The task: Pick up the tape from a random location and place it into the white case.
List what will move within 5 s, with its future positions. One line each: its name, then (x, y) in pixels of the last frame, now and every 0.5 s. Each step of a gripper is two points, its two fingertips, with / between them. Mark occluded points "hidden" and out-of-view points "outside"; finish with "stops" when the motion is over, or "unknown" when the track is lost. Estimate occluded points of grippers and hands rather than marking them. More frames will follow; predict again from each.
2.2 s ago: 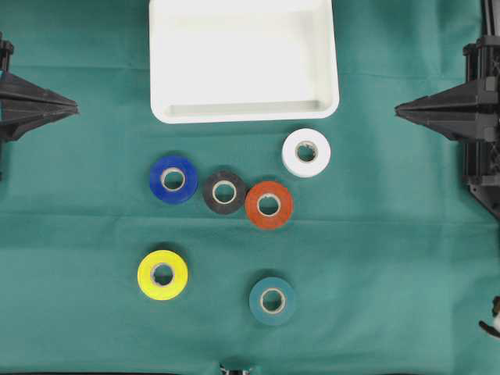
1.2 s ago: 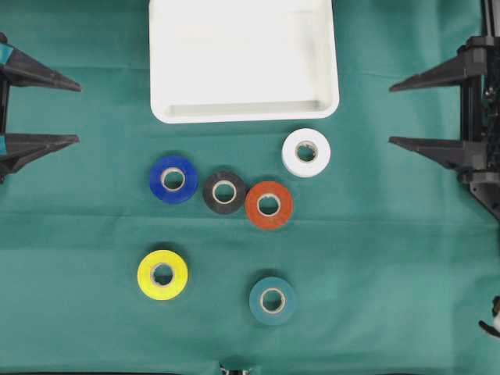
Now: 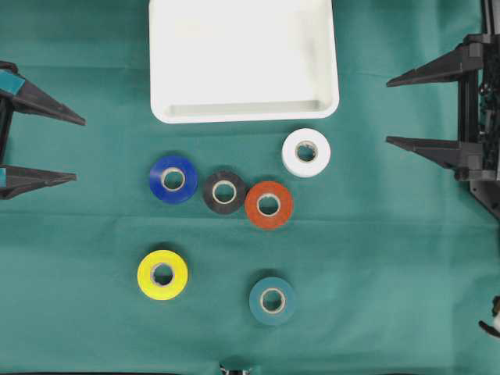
left gripper: (85, 123)/(77, 177) (148, 122)/(142, 177) (223, 123)/(220, 177) (283, 130)/(279, 184) (293, 134)/(289, 189) (303, 139)/(299, 194) (300, 140)/(296, 195) (296, 143)/(292, 196) (289, 149)/(285, 199) (279, 160)/(275, 204) (272, 165)/(268, 205)
right gripper: (386, 84)/(386, 139) (383, 86)/(383, 140) (382, 86)/(381, 141) (380, 87)/(380, 141) (380, 88)/(380, 141) (380, 88)/(380, 142) (378, 89)/(378, 143) stops

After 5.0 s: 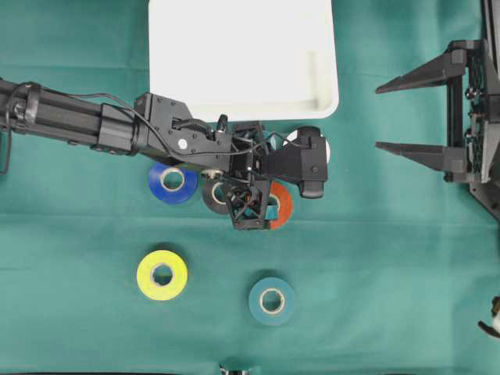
red tape roll: (269, 205) (269, 205) (268, 205) (266, 205) (266, 202) (268, 199) (269, 190) (268, 185) (268, 184) (269, 173) (263, 103)
left gripper: (272, 165)/(268, 205) (272, 166)/(268, 205) (267, 182)/(265, 197) (265, 183)/(263, 197) (266, 178)/(264, 193) (268, 171)/(266, 188) (269, 159)/(268, 178) (269, 152)/(267, 172) (269, 152)/(267, 172) (269, 140)/(268, 161) (257, 72)/(260, 91)

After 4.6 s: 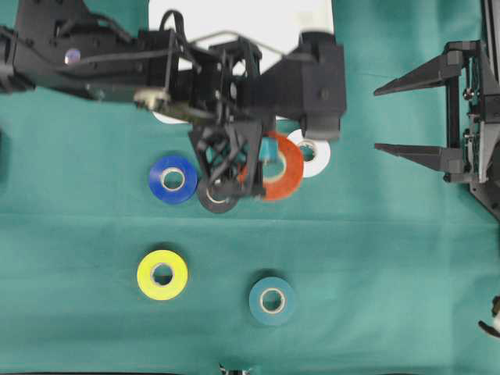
red tape roll: (270, 166) (260, 84) (251, 52) (245, 29) (242, 32) (238, 42) (234, 52) (233, 59) (234, 63) (236, 66) (236, 68)
left gripper: (269, 133)/(268, 153) (253, 54)/(257, 73) (241, 24)/(247, 41) (233, 3)/(240, 19) (230, 6)/(237, 22) (228, 17)/(234, 33) (225, 29)/(231, 43) (224, 37)/(230, 51) (225, 41)/(231, 55) (224, 34)/(235, 60) (226, 14)/(242, 51)

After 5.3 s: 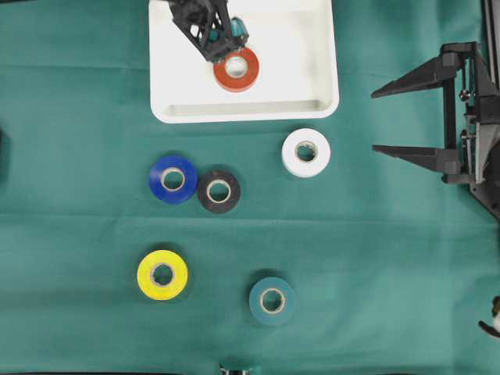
left gripper: (230, 0)/(246, 37) (231, 5)/(247, 39) (244, 36)/(254, 87) (230, 69)/(235, 123) (165, 63)/(168, 118) (108, 68)/(111, 123) (99, 80)/(102, 133) (97, 84)/(100, 136) stops
right gripper: (371, 96)/(372, 148) (371, 96)/(372, 148) (371, 95)/(372, 147) (371, 94)/(372, 146) (373, 94)/(373, 146) (373, 94)/(374, 146) (373, 97)/(375, 150) (373, 104)/(376, 156) (363, 112)/(367, 163) (346, 118)/(351, 169) (318, 118)/(323, 170)

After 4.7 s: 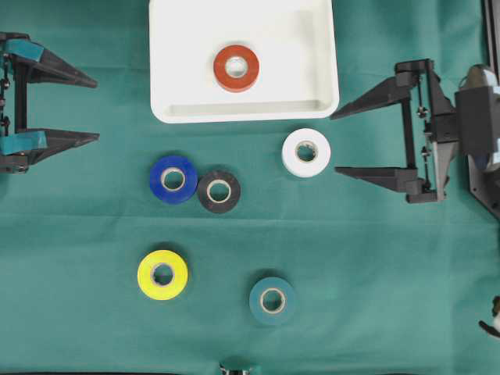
right gripper: (330, 117)/(334, 170) (309, 119)/(315, 171) (308, 121)/(314, 172) (307, 122)/(313, 171) (307, 121)/(313, 170) (308, 121)/(313, 170) (309, 122)/(314, 172) (308, 126)/(313, 175) (304, 132)/(307, 180) (301, 137)/(303, 181) (302, 145)/(303, 178)

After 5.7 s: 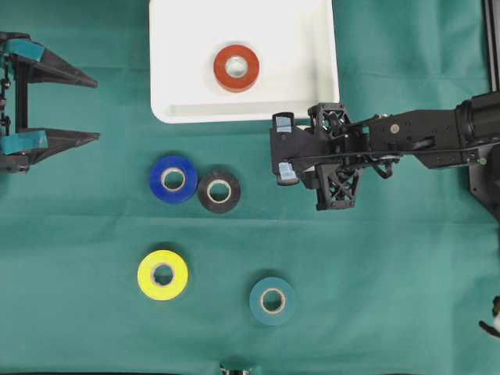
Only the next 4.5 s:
white tape roll: (303, 149) (310, 139) (318, 127) (334, 109) (341, 100) (341, 100) (341, 100) (341, 98) (340, 60) (337, 10)
right gripper: (303, 156)/(305, 173) (310, 147)/(313, 165) (319, 136)/(322, 156) (334, 119)/(337, 143) (341, 110)/(344, 135) (341, 110)/(345, 135) (341, 110)/(345, 135) (341, 108)/(345, 133) (339, 70)/(342, 95) (337, 20)/(339, 45)

